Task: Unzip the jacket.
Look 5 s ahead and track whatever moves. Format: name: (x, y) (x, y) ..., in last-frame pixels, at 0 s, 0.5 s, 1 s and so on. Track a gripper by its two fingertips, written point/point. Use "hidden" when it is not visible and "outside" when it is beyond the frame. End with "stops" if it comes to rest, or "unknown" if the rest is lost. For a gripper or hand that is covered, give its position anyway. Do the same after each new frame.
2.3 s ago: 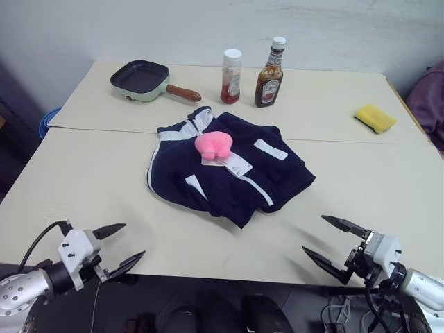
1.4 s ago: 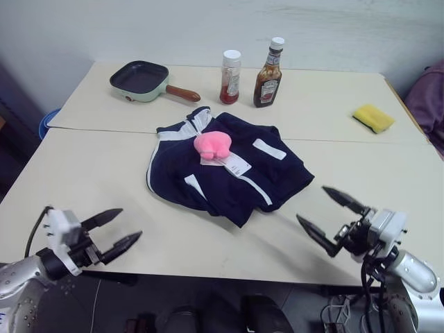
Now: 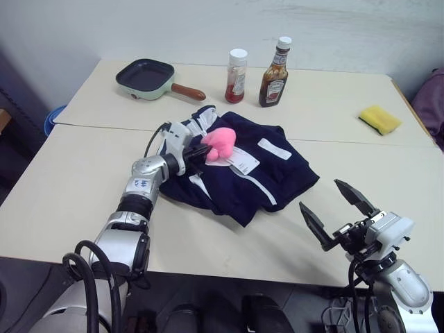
pink plush toy: (219, 143) (84, 168) (44, 194) (39, 198) (43, 197) (48, 195) (51, 194) (52, 195) (59, 192) (62, 189) (62, 189)
navy jacket with white trim: (232, 164) (235, 164) (233, 164) (233, 163) (240, 171) (249, 181) (253, 188) (254, 190) (259, 191) (263, 191) (260, 213)
white paper zipper tags: (235, 160) (236, 159) (233, 160) (233, 158) (243, 163) (255, 170) (263, 174) (263, 175) (268, 176) (271, 176) (266, 200)
left gripper: (208, 144)/(212, 147) (76, 176)/(80, 179) (47, 175)/(70, 180) (135, 163)/(147, 189) (182, 186)/(188, 210) (215, 219)/(218, 232) (228, 231)/(230, 247) (207, 187)/(211, 215) (192, 177)/(193, 210) (195, 184)/(195, 203) (184, 214)/(184, 222)
right gripper: (334, 180)/(300, 201) (281, 188)/(261, 225) (272, 200)/(258, 237) (250, 193)/(234, 220) (264, 193)/(252, 211) (288, 195)/(283, 206) (301, 192)/(298, 208) (294, 178)/(289, 210) (298, 191)/(291, 228) (304, 212)/(300, 230) (314, 247)/(313, 254)

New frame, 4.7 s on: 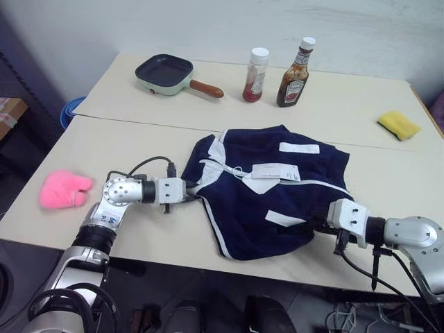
navy jacket with white trim: (263, 190) (259, 228) (258, 232) stops
white paper zipper tags: (271, 176) (264, 217) (265, 221) (265, 221) (264, 219) (253, 221) (246, 226) (264, 211) (264, 211) (264, 211) (262, 205)
left gripper: (200, 185)/(200, 195) (173, 233)/(174, 240) (190, 221)/(189, 237) (210, 200)/(208, 229) (210, 200)/(207, 228) (212, 199)/(210, 227) (213, 196)/(210, 226) (214, 196)/(216, 223) (215, 193)/(219, 225) stops
right gripper: (305, 218)/(303, 223) (321, 267)/(320, 274) (305, 249)/(300, 262) (287, 223)/(276, 242) (253, 222)/(251, 225) (239, 216)/(239, 219) (241, 223)/(240, 225) (303, 194)/(302, 197) (288, 200)/(275, 219) (280, 196)/(275, 226) (268, 197)/(265, 217)

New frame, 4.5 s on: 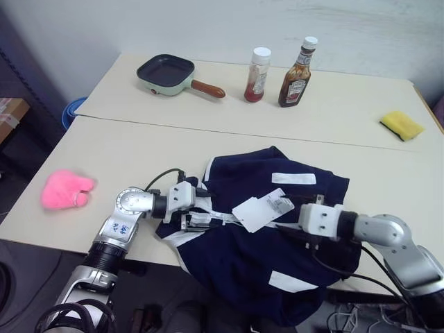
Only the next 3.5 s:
pink plush toy: (66, 189) (67, 188) (69, 188) (70, 188) (71, 191) (72, 193) (66, 196) (62, 198)
white paper zipper tags: (264, 211) (262, 205) (260, 200) (289, 195) (367, 204) (437, 215) (412, 216) (398, 217)
left gripper: (216, 195)/(219, 225) (218, 194)/(221, 225) (219, 194)/(222, 225) (221, 194)/(223, 225) (220, 195)/(223, 225) (220, 196)/(223, 225) (204, 191)/(208, 223) (178, 194)/(185, 227)
right gripper: (280, 196)/(275, 226) (268, 197)/(265, 217) (257, 198)/(256, 207) (278, 197)/(278, 200) (359, 202)/(359, 205) (436, 212)/(434, 215) (417, 219)/(401, 235) (402, 223)/(377, 255)

